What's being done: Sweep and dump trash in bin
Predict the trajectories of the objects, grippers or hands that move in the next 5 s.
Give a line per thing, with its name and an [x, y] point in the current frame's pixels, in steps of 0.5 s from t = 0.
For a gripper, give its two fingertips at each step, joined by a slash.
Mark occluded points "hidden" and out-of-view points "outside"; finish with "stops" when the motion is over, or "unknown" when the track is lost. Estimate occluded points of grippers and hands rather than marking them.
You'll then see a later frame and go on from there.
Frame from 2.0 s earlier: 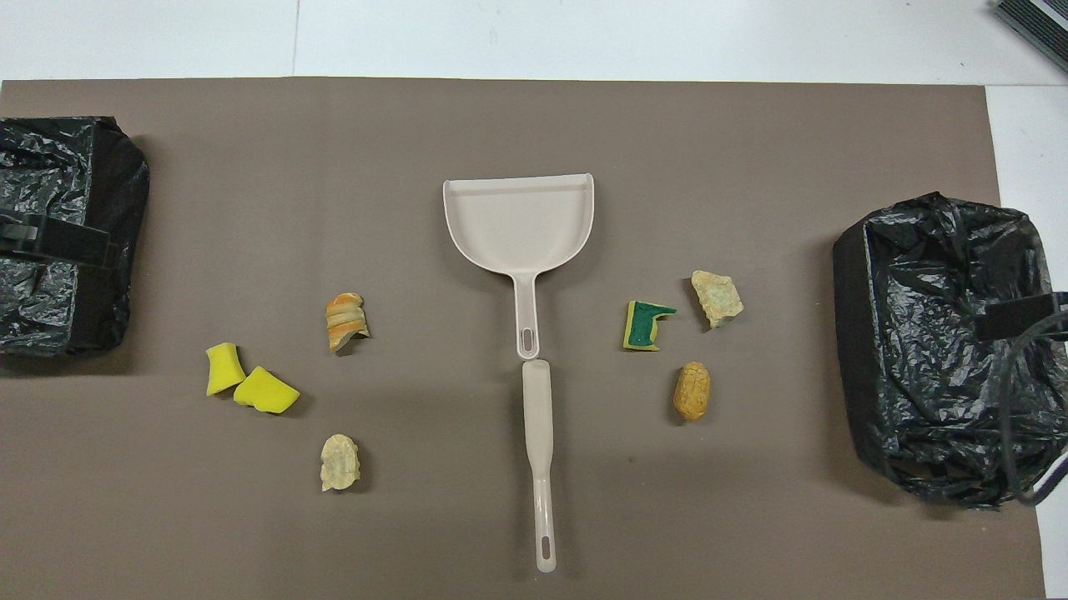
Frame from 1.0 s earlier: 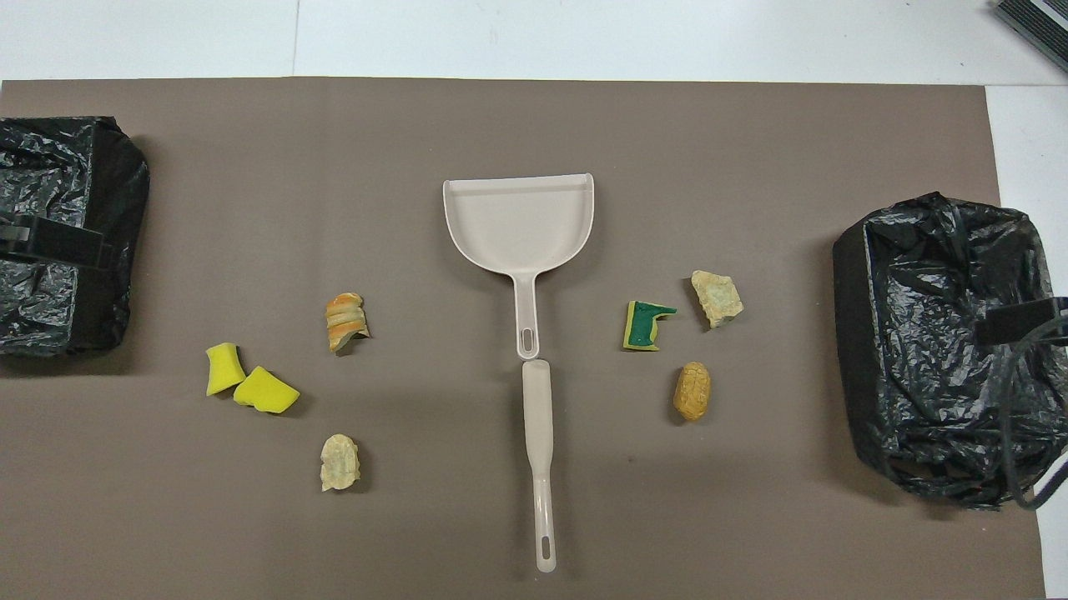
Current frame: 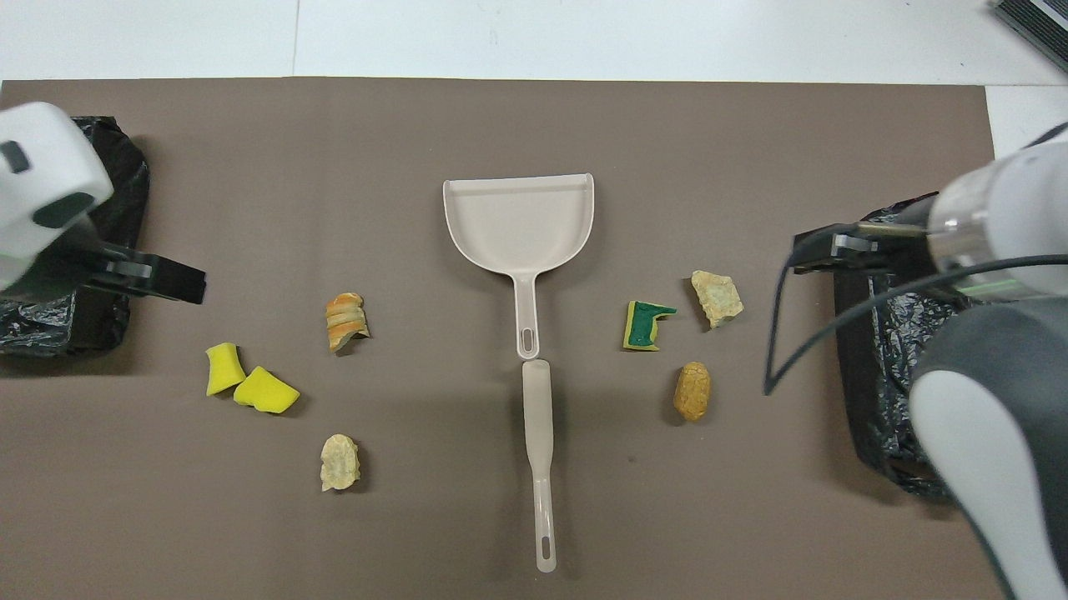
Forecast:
beige dustpan: [519, 242] [519, 242] [519, 242] [519, 242] [525, 242] [531, 231] [556, 212] [563, 242] [541, 296] [516, 326] [507, 336]
beige hand brush: [539, 458] [539, 458] [539, 458] hidden hidden [504, 498] [429, 427] [304, 304] [226, 218] [214, 211] [251, 270]
robot's left gripper: [207, 294]/[115, 278] [425, 403]/[345, 390] [551, 496]/[481, 488] [566, 503]/[501, 497] [552, 503]/[504, 499] [531, 504]/[514, 502] [434, 473]/[415, 469] [283, 351]/[264, 344] [185, 251]/[168, 241] [173, 242]/[160, 230] [223, 309]/[213, 296]
robot's right gripper: [877, 275]/[789, 264] [686, 288]/[612, 278] [584, 312]/[520, 303] [557, 318]/[496, 312] [545, 315]/[516, 314] [538, 303]/[516, 304] [620, 280]/[597, 286] [655, 280]/[645, 300] [639, 287]/[638, 309] [601, 318]/[599, 340] [595, 330]/[594, 352]

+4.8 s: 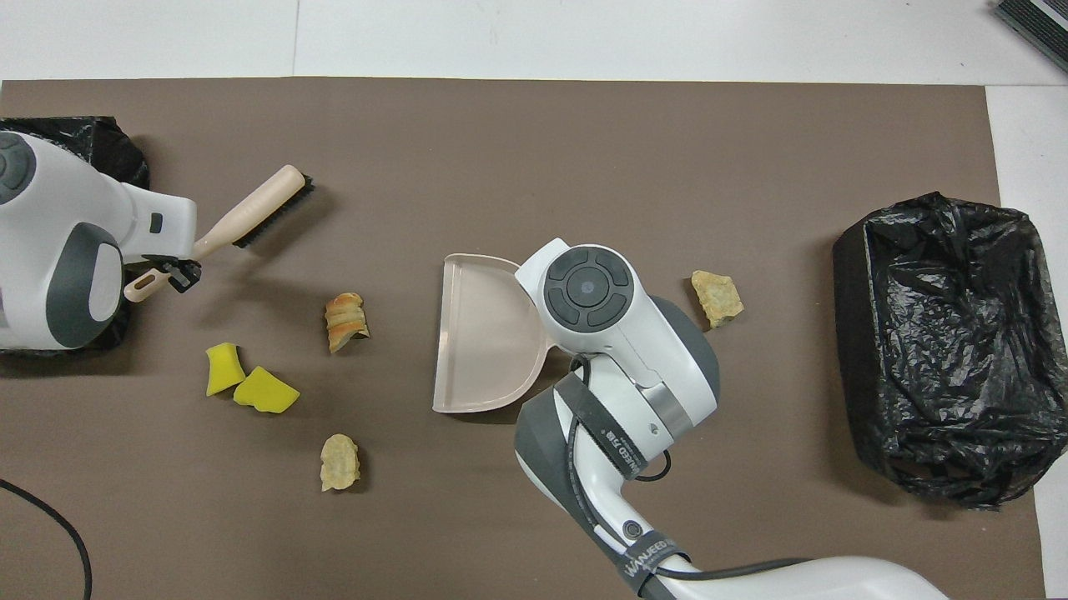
beige hand brush: [224, 230] [281, 313] [245, 333] [189, 397] [170, 454] [229, 431] [268, 416] [281, 438] [342, 498] [370, 487] [352, 405]
small yellow sponge piece: [224, 367] [224, 367] [224, 367] [224, 367] [225, 365] [246, 340] [266, 316] [282, 303] stops
larger yellow sponge piece: [265, 392] [265, 392] [265, 392] [265, 392] [266, 391] [288, 383] [308, 372] [319, 360] [319, 360] [321, 352] [342, 310]
orange-striped croissant piece: [345, 320] [355, 334] [357, 337] [357, 337] [357, 337] [357, 337] [357, 337] [357, 337] [357, 337] [359, 335] [377, 323]
robot's left gripper: [187, 264]/[176, 252] [251, 354]/[239, 342] [224, 373]/[207, 364] [173, 436]/[152, 435] [185, 495]/[164, 504] [254, 481]/[236, 491] [315, 414]/[298, 424] [290, 459]/[271, 471] [395, 539]/[380, 553] [414, 504]/[403, 520] [396, 416]/[384, 430]

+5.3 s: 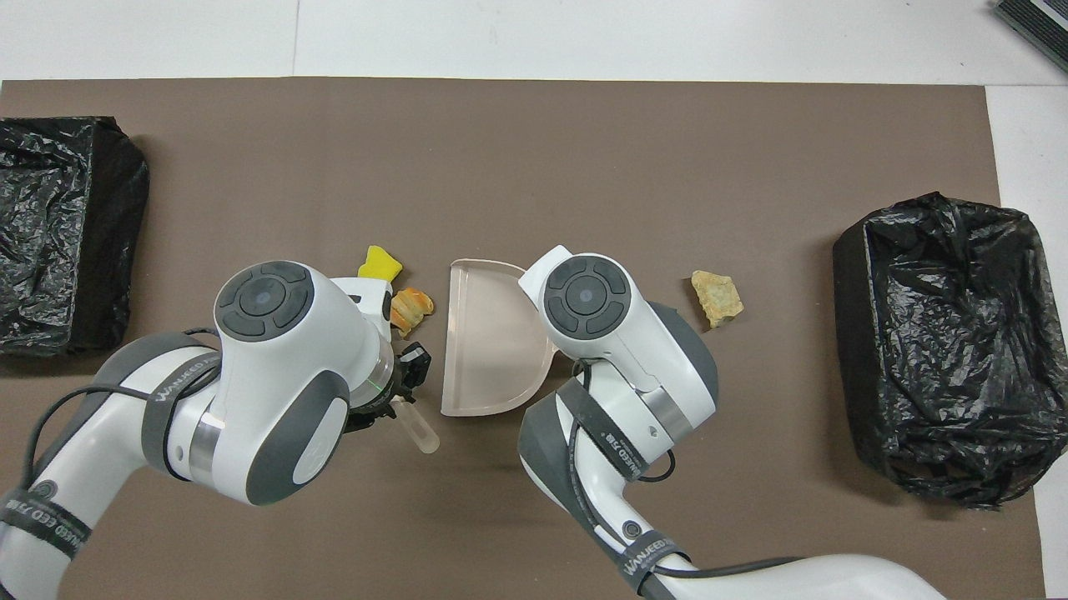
beige hand brush: [369, 372] [315, 344] [242, 332] [289, 340] [379, 350] [458, 375] [431, 360] [399, 360] [382, 368] [381, 377] [402, 389]
small yellow sponge piece: hidden hidden [282, 303] [316, 302] [405, 307] [487, 328] [486, 317] [422, 323] [421, 324] [425, 324] [435, 321]
larger yellow sponge piece: [379, 272] [379, 272] [379, 272] [382, 272] [428, 287] [511, 311] [501, 305] [482, 303] [480, 302] [481, 299] [487, 296]
orange-striped croissant piece: [406, 310] [404, 310] [404, 310] [410, 311] [453, 328] [523, 359] [522, 362] [521, 362] [519, 359] [521, 355] [527, 352]
pale oval bread piece: hidden [352, 315] [352, 315] [364, 322] [379, 330] hidden [496, 380] [496, 380] [493, 378] [494, 375] [501, 372]
robot's left gripper: [405, 394]/[390, 406] [334, 376]/[316, 384] [247, 370]/[228, 374] [280, 375]/[262, 376] [369, 386]/[353, 382] [476, 426]/[459, 423] [434, 404]/[415, 404] [402, 410]/[382, 410] [375, 415]/[356, 416] [369, 423]/[350, 425] [422, 435]/[405, 435]

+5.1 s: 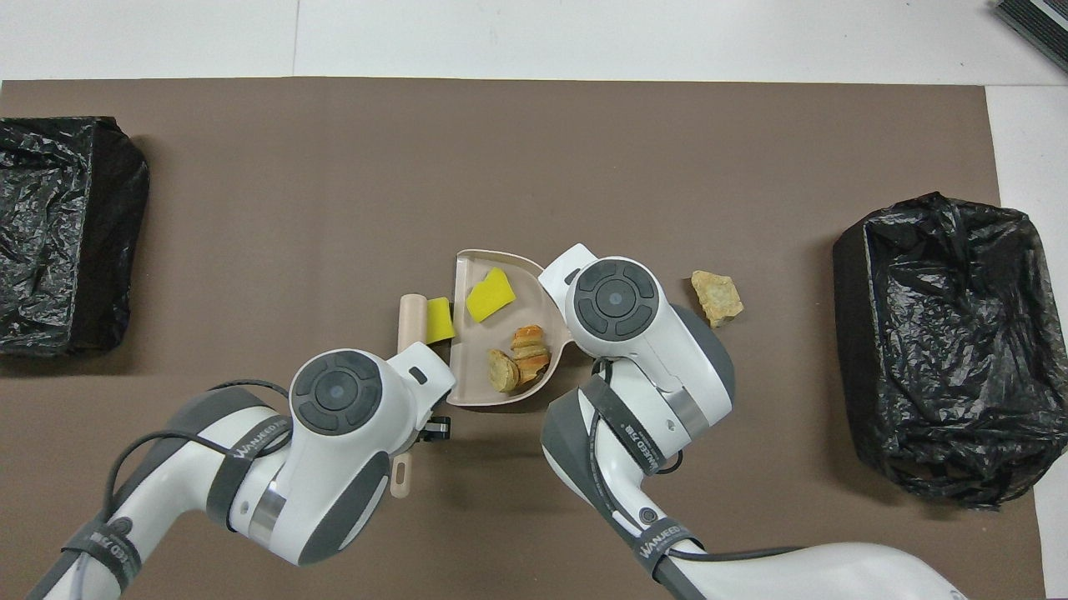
beige dustpan: [519, 330] [519, 330] [521, 327] [537, 312] [637, 289] [812, 284] [950, 301] [1011, 315] [1020, 326] [1029, 342] [1036, 354]
beige hand brush: [407, 392] [464, 411] [451, 423] [439, 427] [453, 467] [496, 529] [501, 547] stops
small yellow sponge piece: [437, 320] [498, 323] [485, 323] [498, 309] [598, 289] [774, 284] [913, 297] [966, 312] [935, 320] [885, 322] [883, 322]
larger yellow sponge piece: [489, 295] [517, 290] [519, 288] [536, 273] [637, 250] [809, 244] [947, 257] [992, 271] [953, 275] [903, 275] [908, 285]
orange-striped croissant piece: [529, 352] [534, 345] [534, 343] [551, 330] [652, 310] [825, 308] [967, 320] [1025, 330] [990, 330] [928, 328] [916, 338]
pale oval bread piece: [502, 372] [506, 367] [502, 367] [517, 354] [621, 336] [799, 334] [940, 350] [996, 365] [962, 371] [908, 372] [908, 373]
robot's left gripper: [444, 447]/[427, 446] [475, 449]/[456, 449] [457, 465]/[438, 465] [438, 466]/[418, 466] [453, 510]/[433, 511] [512, 598]/[494, 598] outside [518, 567]/[457, 574] [457, 447]/[383, 454] [297, 314]/[215, 317] [150, 251]/[55, 246]
robot's right gripper: [604, 323]/[603, 344] [604, 323]/[603, 344] [605, 322]/[604, 343] [627, 305]/[625, 326] [724, 288]/[723, 311] [943, 291]/[942, 316] outside outside outside outside outside

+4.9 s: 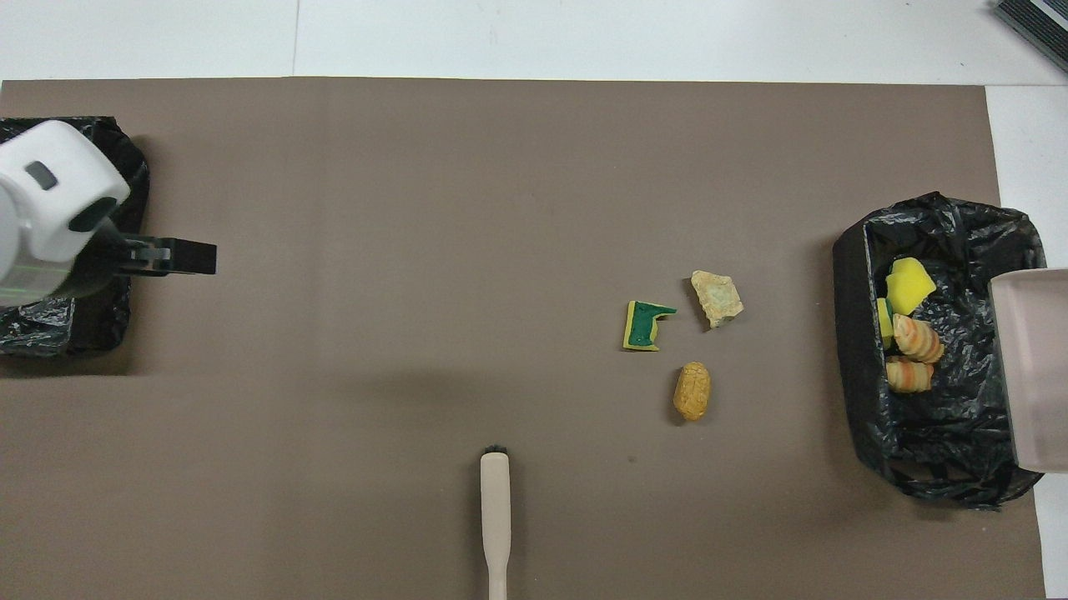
beige dustpan: [1058, 367] [942, 300] [773, 241] [661, 228] [597, 245] [572, 254] [487, 287] [492, 277] stops
orange-striped croissant piece: [916, 338] hidden hidden hidden [933, 322] stops
robot's left gripper: [166, 250]/[74, 247] [148, 269]/[54, 258] [136, 271]/[42, 261] [143, 273]/[49, 262] [143, 273]/[49, 262] [143, 273]/[49, 262] [143, 273]/[50, 262] [140, 273]/[46, 261] [134, 271]/[38, 259] [207, 284]/[115, 271] [393, 275]/[317, 265]
robot's right gripper: outside [1065, 320]/[1052, 348] [852, 318]/[829, 335] [703, 319]/[678, 326] [612, 338]/[588, 340] [522, 358]/[499, 359] [500, 366]/[478, 367] [504, 354]/[482, 354] [513, 351]/[468, 351] [551, 362]/[478, 361] [536, 521]/[463, 525]

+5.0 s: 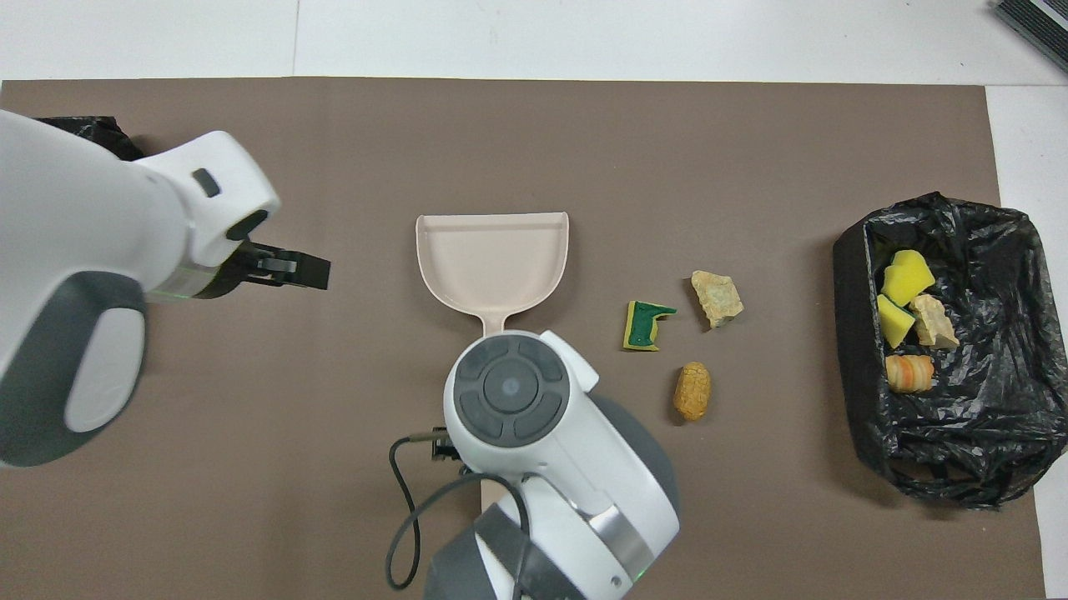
beige dustpan: [492, 278] [492, 278] [492, 278] [492, 278] [494, 275] [468, 264] [432, 253] [429, 262] [441, 287] [468, 304] [479, 313]
beige hand brush: [496, 543] [496, 543] [496, 543] [496, 543] [496, 538] [512, 533] [560, 512] [663, 442] [808, 328] [810, 319] [789, 330]
robot's left gripper: [410, 277]/[335, 268] [496, 309]/[433, 302] [519, 342]/[458, 334] [499, 354]/[476, 351] [463, 339]/[458, 338] [387, 306]/[382, 303] [347, 294]/[344, 289] [336, 296]/[335, 291] [349, 309]/[349, 304] [376, 323]/[376, 317] [386, 334]/[386, 329]
robot's right gripper: [539, 535]/[465, 540] outside outside outside outside outside [630, 561]/[609, 563] [771, 446]/[752, 454] [852, 370]/[834, 379] [864, 350]/[848, 361] [799, 391]/[783, 398]

